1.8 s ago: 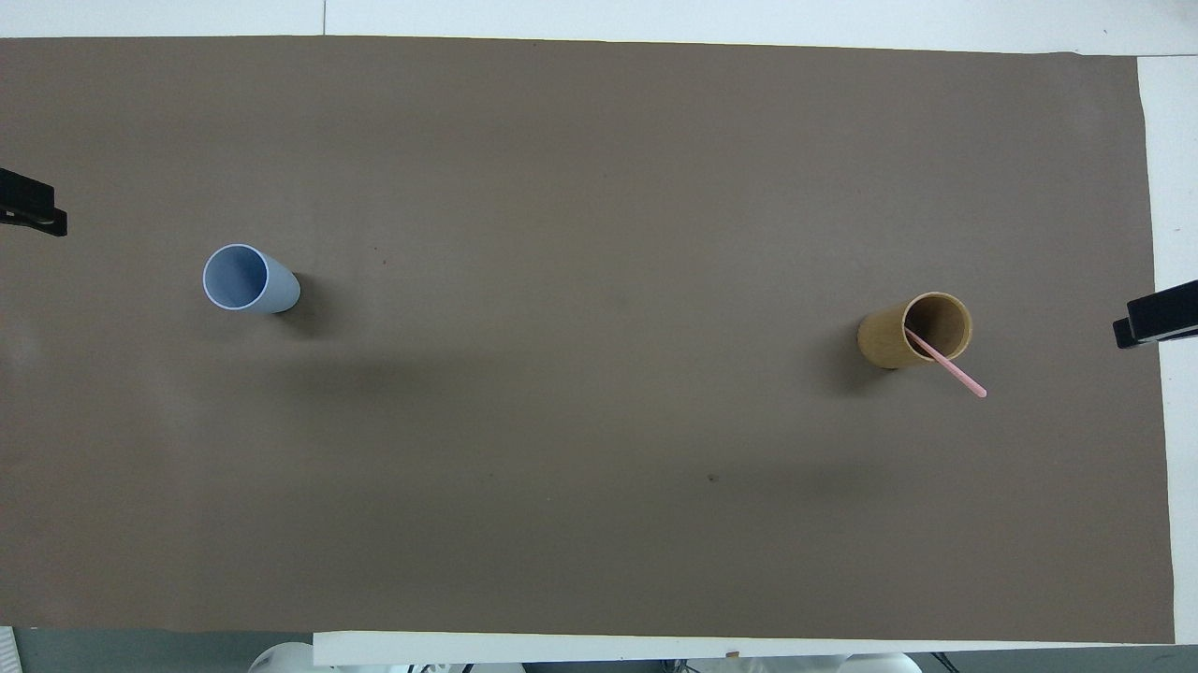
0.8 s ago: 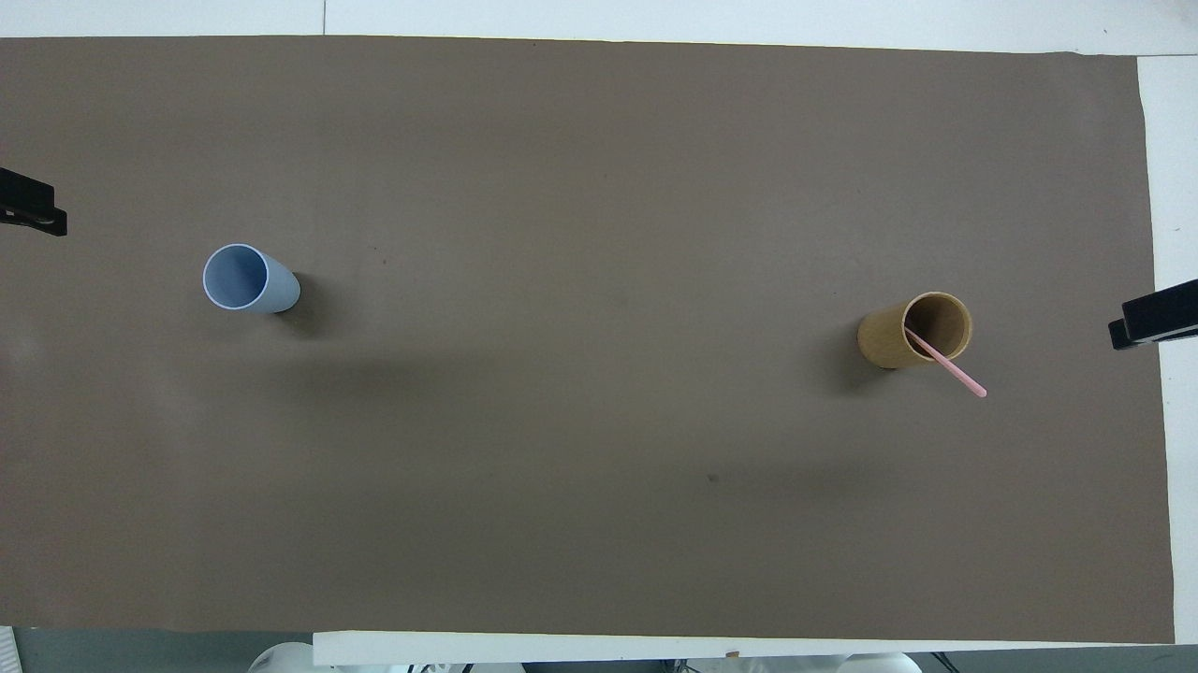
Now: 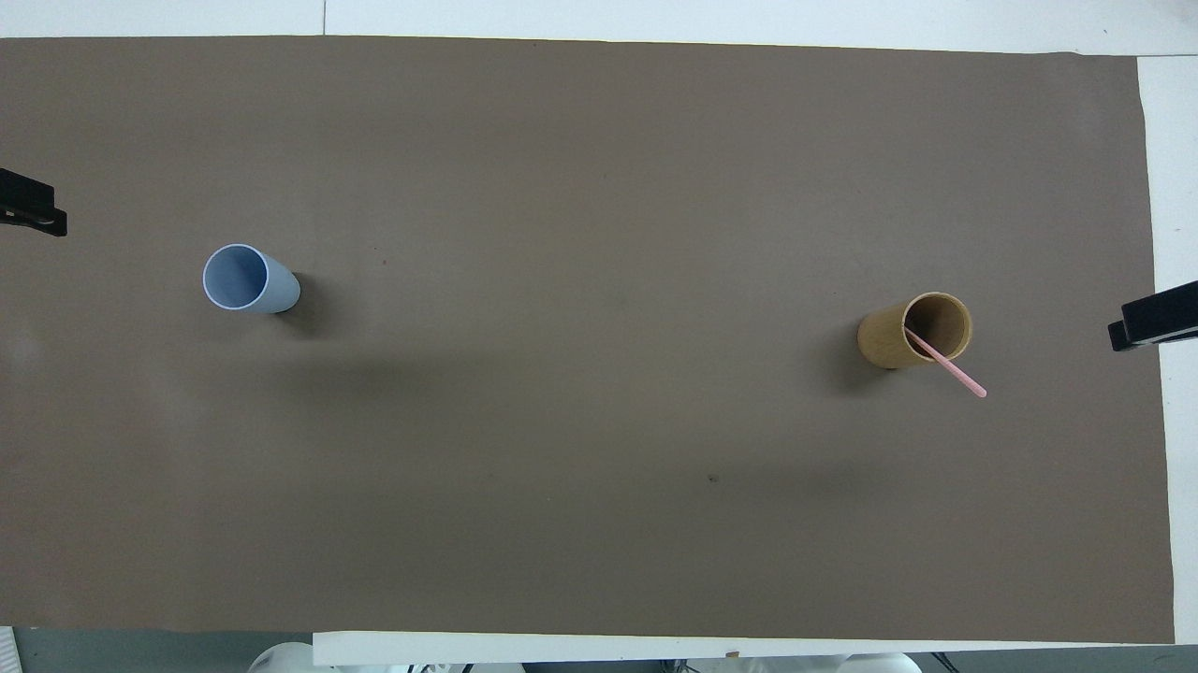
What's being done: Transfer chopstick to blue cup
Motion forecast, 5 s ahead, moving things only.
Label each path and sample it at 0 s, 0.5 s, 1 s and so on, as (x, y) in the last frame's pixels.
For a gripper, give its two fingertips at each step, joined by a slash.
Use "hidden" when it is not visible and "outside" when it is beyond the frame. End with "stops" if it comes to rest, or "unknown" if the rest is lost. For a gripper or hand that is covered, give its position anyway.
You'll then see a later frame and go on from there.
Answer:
blue cup: (251, 279) (251, 279) (251, 279) (252, 279) (263, 276) (387, 285) (535, 315) (541, 326) stops
robot's left gripper: (49, 222)/outside (49, 222)/outside (111, 216)/(16, 227) (237, 274)/(163, 283) (238, 288)/(208, 293) (354, 271)/(351, 272) (520, 332)/(517, 333) (522, 316)/(485, 330) (457, 276)/(380, 307) (170, 251)/(69, 258) (63, 256)/outside
robot's right gripper: outside/(1120, 335) outside/(1121, 336) outside/(1121, 336) outside/(1117, 336) outside/(1117, 336) outside/(1117, 336) outside/(1117, 336) outside/(1108, 327) (1014, 310)/(926, 318) (974, 346)/(908, 357) (968, 362)/(917, 374)

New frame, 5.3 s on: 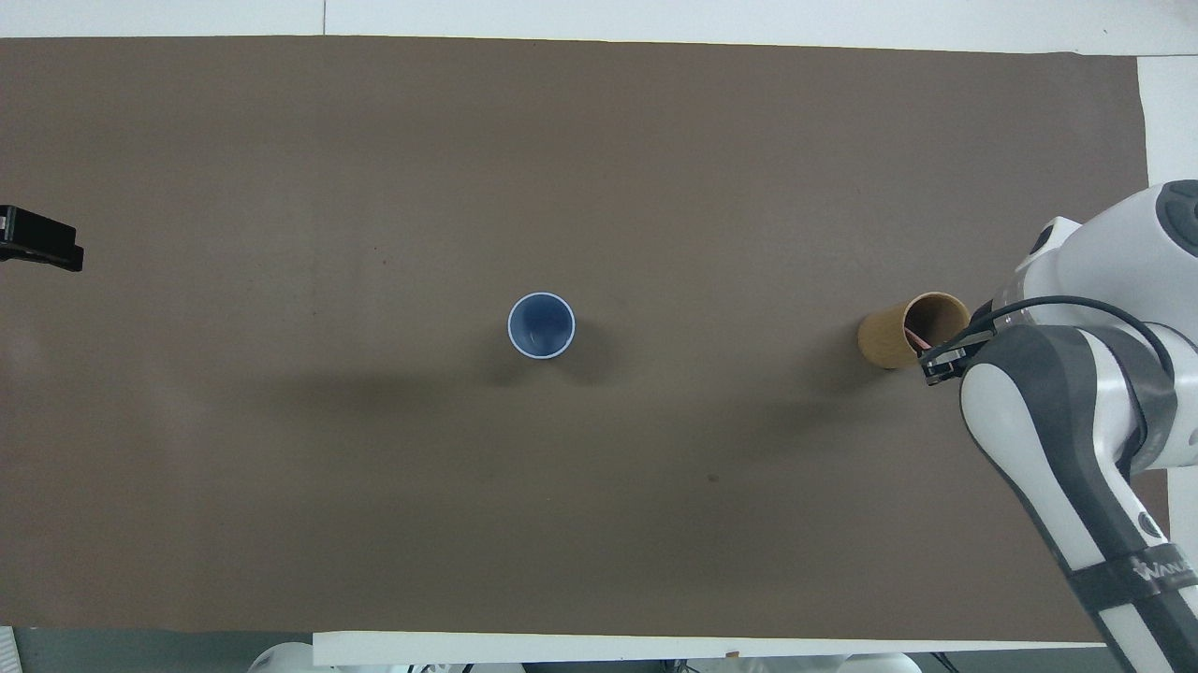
pink chopstick: (942, 359) (956, 362) (1054, 359) (839, 346) hidden hidden hidden hidden (515, 351) stops
robot's right gripper: (958, 367)/(924, 374) (964, 375)/(957, 376) (1077, 378)/(1068, 380) (838, 368)/(829, 371) (576, 351)/(568, 353) (581, 369)/(573, 371) (583, 396)/(575, 398) (598, 377)/(545, 388) (820, 229)/(722, 234) (1156, 224)/(1042, 210) outside/(1080, 267)

